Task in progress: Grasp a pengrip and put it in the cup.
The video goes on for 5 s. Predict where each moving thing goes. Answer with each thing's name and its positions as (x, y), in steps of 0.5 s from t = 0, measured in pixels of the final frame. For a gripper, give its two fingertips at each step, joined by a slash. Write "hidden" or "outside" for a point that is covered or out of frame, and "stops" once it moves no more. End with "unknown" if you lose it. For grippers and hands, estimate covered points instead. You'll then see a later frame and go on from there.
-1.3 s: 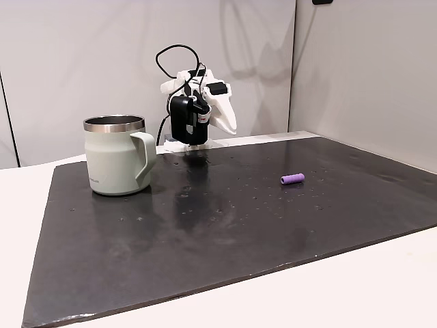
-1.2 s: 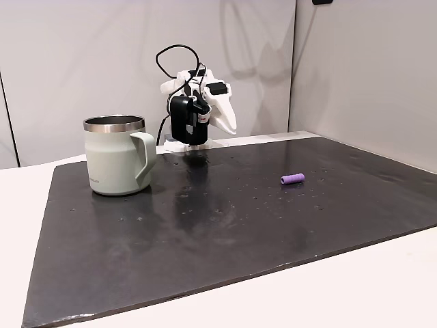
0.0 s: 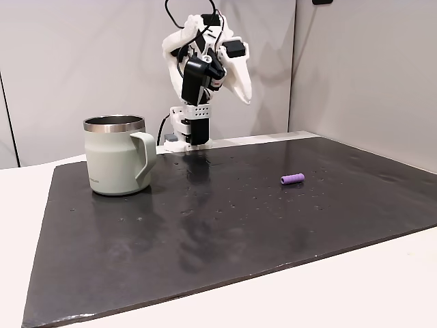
purple pen grip: (292, 179) (292, 179) (292, 179) (292, 179) (291, 178) (293, 151) (297, 99) (253, 65) hidden hidden hidden
white robot gripper: (249, 102)/(247, 104) (284, 107)/(275, 111) (291, 144)/(282, 142) (296, 174)/(285, 168) (294, 181)/(287, 176) (296, 155)/(290, 150) (301, 101)/(293, 97) (256, 65)/(249, 63) (198, 56)/(196, 60) (151, 53)/(157, 66) (105, 50)/(118, 73)

